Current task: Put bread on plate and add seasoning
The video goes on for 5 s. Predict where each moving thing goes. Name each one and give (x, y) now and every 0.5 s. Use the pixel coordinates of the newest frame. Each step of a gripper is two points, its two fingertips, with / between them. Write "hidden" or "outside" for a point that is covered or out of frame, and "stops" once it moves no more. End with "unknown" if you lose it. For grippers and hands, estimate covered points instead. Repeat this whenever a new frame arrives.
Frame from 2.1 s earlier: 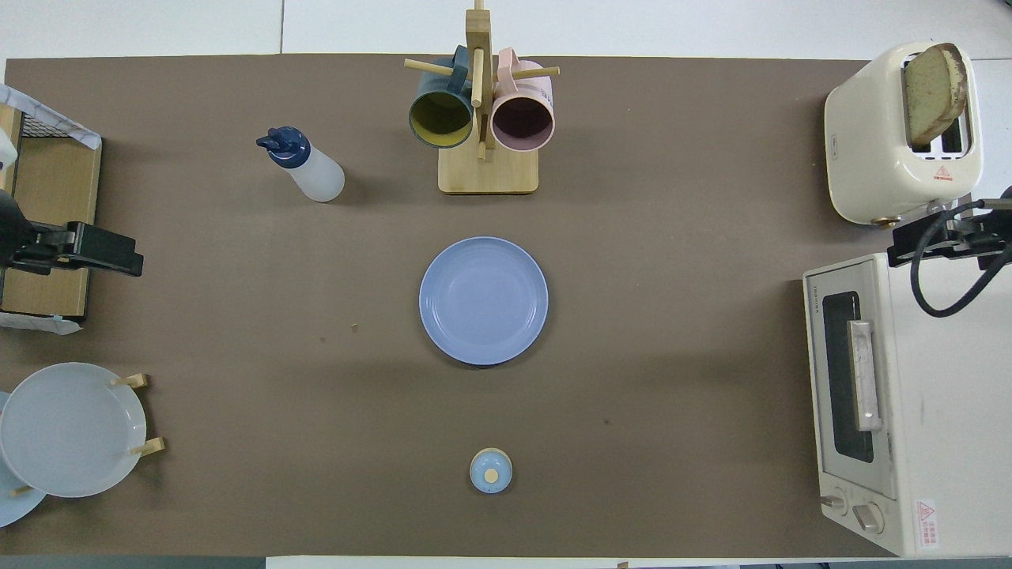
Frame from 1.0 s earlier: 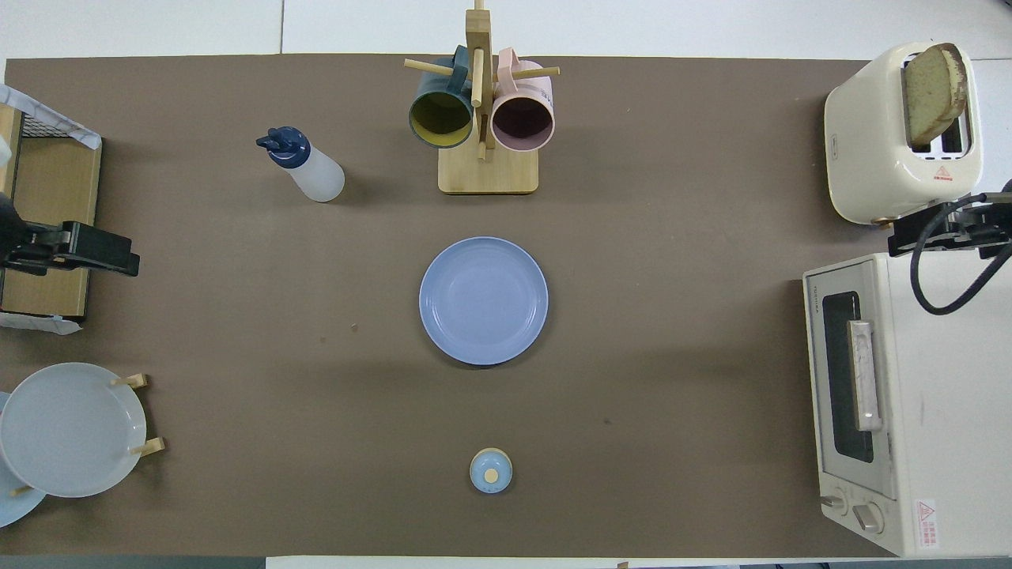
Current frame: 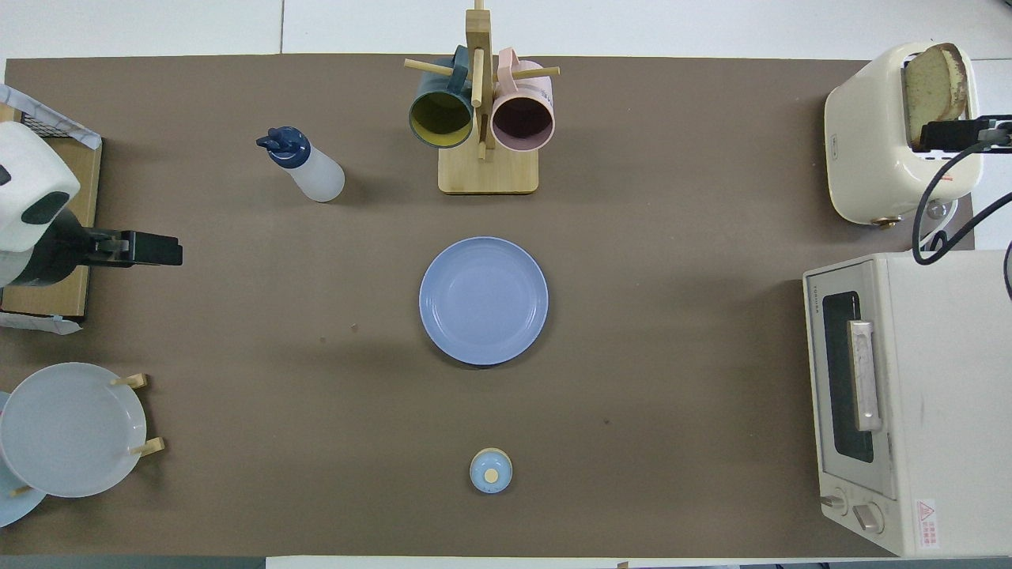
slice of bread: (931, 98) (931, 98) (931, 98) (931, 98) (932, 97) (948, 86) (946, 79) (825, 120) (702, 179) (541, 267) (480, 296)
robot's left gripper: (171, 253)/(93, 252) (258, 258)/(190, 252) (297, 261)/(236, 256) (312, 238)/(257, 241) (328, 217)/(275, 222) (331, 194)/(278, 200) (334, 183)/(280, 188) (334, 173)/(279, 177) (335, 165)/(279, 170) stops
robot's right gripper: outside/(928, 133) outside/(939, 111) outside/(940, 102) (998, 82)/(921, 89) (964, 82)/(941, 87) (984, 72)/(976, 75) (980, 46)/(972, 49) (843, 94)/(836, 98) (692, 186)/(686, 187) (531, 261)/(526, 261) (478, 288)/(473, 289)

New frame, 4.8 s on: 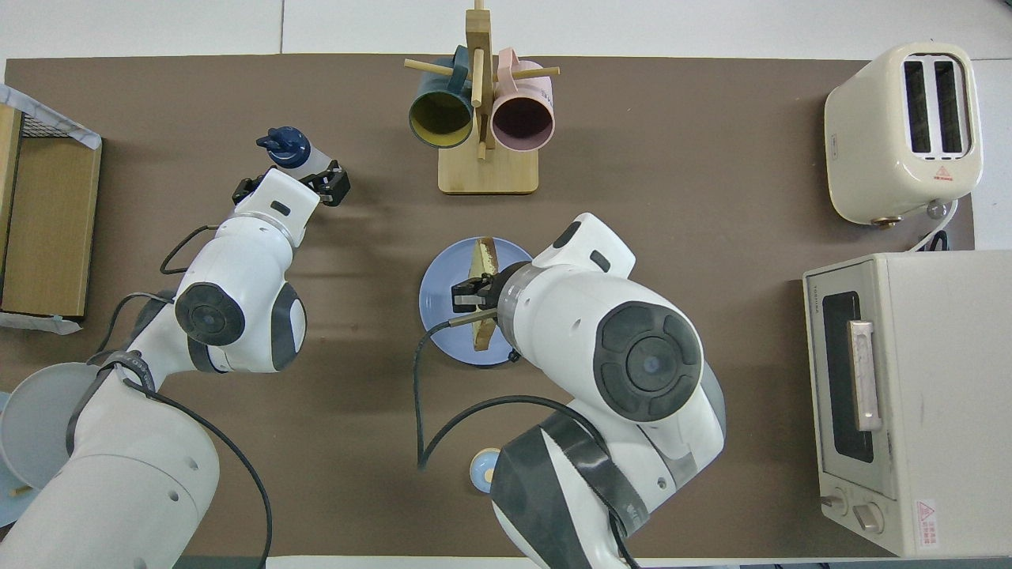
slice of bread: (484, 294) (474, 299) (470, 304) (478, 307) (493, 309) (506, 309) stops
seasoning squeeze bottle with blue cap: (307, 166) (307, 166) (306, 165) (304, 163) (301, 159) (289, 146) (270, 129) (245, 124) (229, 148) (244, 218) (256, 249)
robot's left gripper: (332, 163)/(277, 168) (332, 161)/(277, 167) (330, 160)/(281, 165) (319, 158)/(294, 160) (318, 157)/(293, 159) (302, 141)/(279, 144) (285, 126)/(261, 131) (259, 125)/(233, 127) (244, 173)/(217, 165) (253, 244)/(233, 224) (269, 282)/(260, 254)
robot's right gripper: (495, 278)/(489, 279) (469, 291)/(465, 292) (476, 290)/(471, 291) (494, 304)/(490, 304) (527, 301)/(523, 301) (543, 303)/(525, 304) (563, 299)/(505, 305) (568, 285)/(509, 289) (553, 278)/(484, 278) (533, 282)/(463, 268) (504, 290)/(434, 255)

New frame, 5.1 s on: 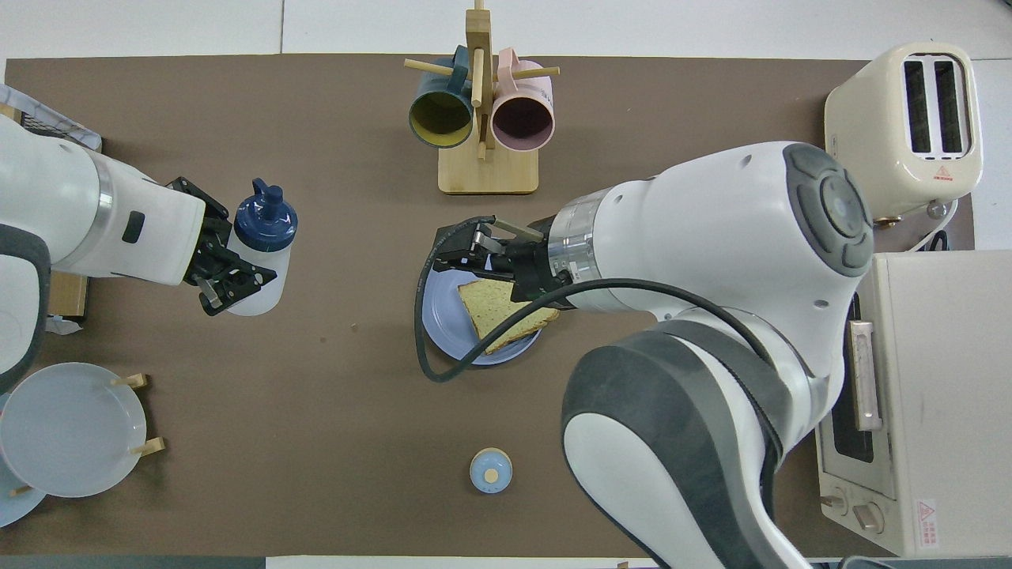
seasoning squeeze bottle with blue cap: (258, 253) (300, 295) (309, 307) stops
robot's left gripper: (277, 289)/(269, 260) (307, 316)/(302, 286) (315, 322)/(310, 292) stops
robot's right gripper: (495, 289)/(425, 249) (431, 290)/(370, 257) (394, 289)/(348, 269) (390, 266)/(353, 249) (375, 277)/(341, 263) (374, 274)/(345, 263) (376, 271)/(348, 260) (374, 262)/(347, 251) (355, 282)/(328, 273) (356, 280)/(329, 271) (358, 274)/(335, 266)

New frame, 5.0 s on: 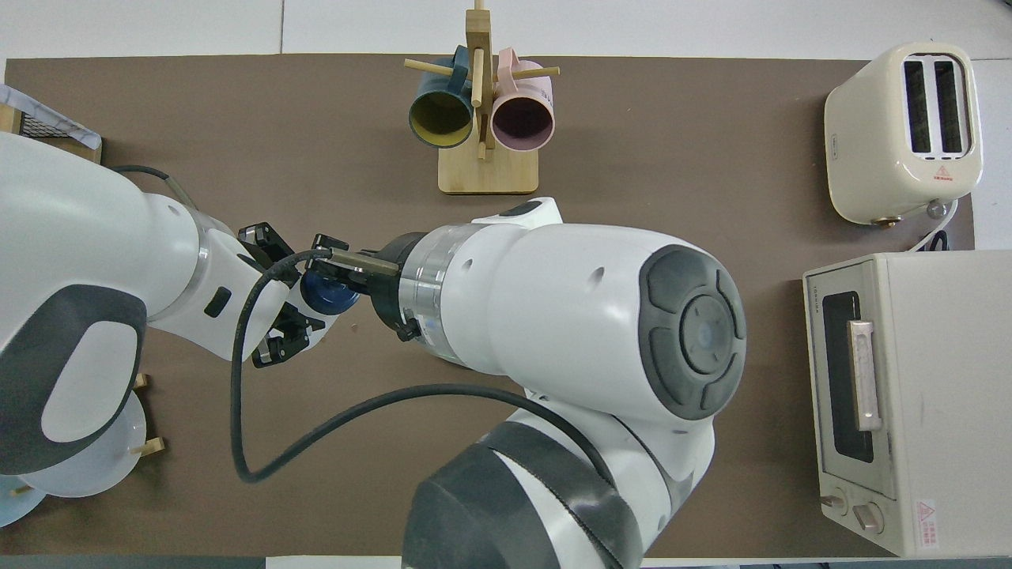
seasoning squeeze bottle with blue cap: (307, 308) (307, 307) (307, 307) (307, 298) (310, 300) (310, 302) (309, 302) (311, 297) (347, 297) (393, 297) (418, 297)
robot's left gripper: (313, 322)/(309, 291) (313, 321)/(308, 291) (313, 321)/(308, 290) (314, 310)/(308, 279) (315, 313)/(309, 282) (317, 315)/(311, 285) (309, 317)/(303, 287) (300, 315)/(294, 284) (331, 313)/(325, 284) (366, 308)/(361, 281) (385, 320)/(383, 294)
robot's right gripper: (358, 274)/(334, 266) (359, 270)/(341, 263) (356, 268)/(344, 262) (359, 250)/(348, 242) (365, 201)/(359, 193) (387, 208)/(377, 195) (539, 247)/(481, 204) (765, 255)/(690, 247) (917, 258)/(827, 259) (921, 253)/(833, 256) (946, 258)/(859, 260)

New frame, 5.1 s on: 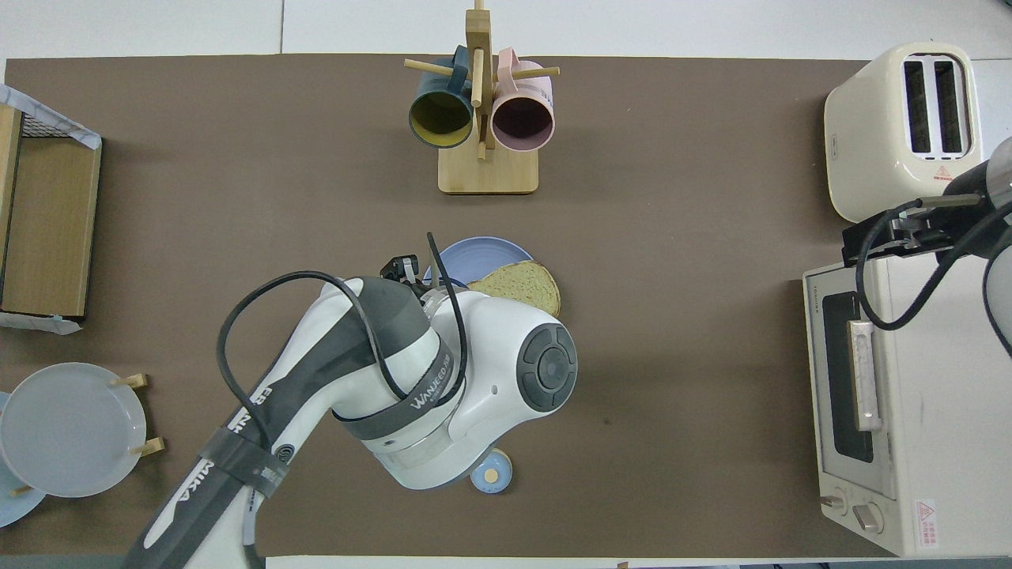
seasoning squeeze bottle with blue cap: (422, 297) (395, 295) (379, 281) (379, 283) (385, 292) (351, 270) (362, 271) (364, 275) (361, 272) (364, 276) (364, 281)
robot's left gripper: (389, 321)/(387, 296) (378, 303)/(379, 278) (336, 268)/(337, 242) (365, 293)/(368, 268) (376, 308)/(379, 283) (318, 264)/(317, 239) (363, 285)/(365, 260) (369, 296)/(371, 271) (330, 272)/(331, 247) (370, 295)/(370, 271) (352, 281)/(346, 257)
robot's right gripper: (953, 264)/(866, 266) (954, 265)/(867, 267) (963, 262)/(875, 263) (977, 262)/(889, 261) stops

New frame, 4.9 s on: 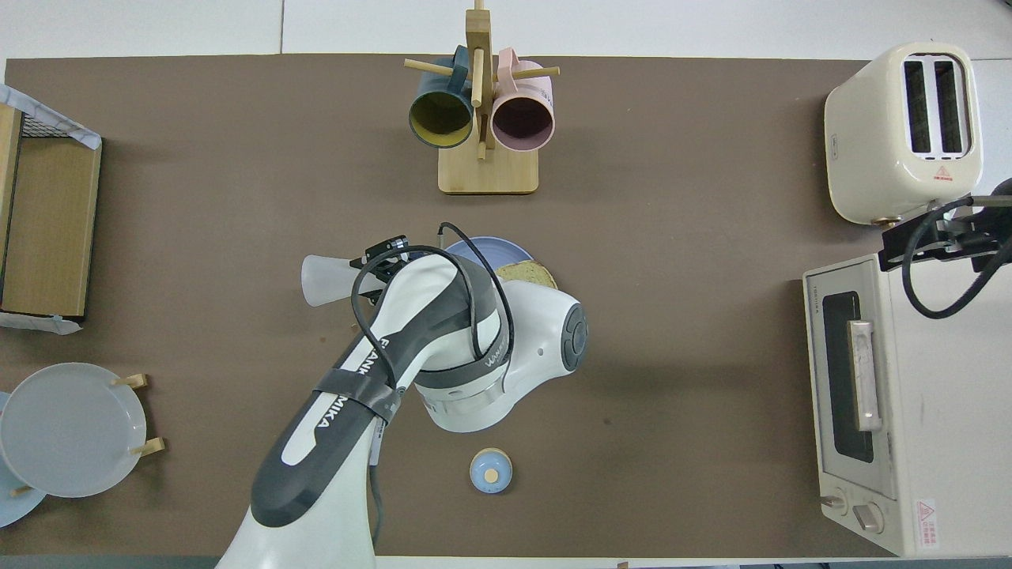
seasoning squeeze bottle with blue cap: (364, 281) hidden hidden (287, 197) (312, 204) (313, 223) (313, 237) (310, 241) (313, 245) stops
robot's left gripper: (359, 285)/(354, 262) (296, 255)/(282, 231) (283, 243)/(262, 223) (296, 203)/(270, 193) (326, 206)/(301, 202) (326, 220)/(302, 217) (325, 233)/(301, 229) (324, 239)/(301, 234) (326, 243)/(304, 239) (333, 246)/(294, 238) (336, 249)/(279, 238)

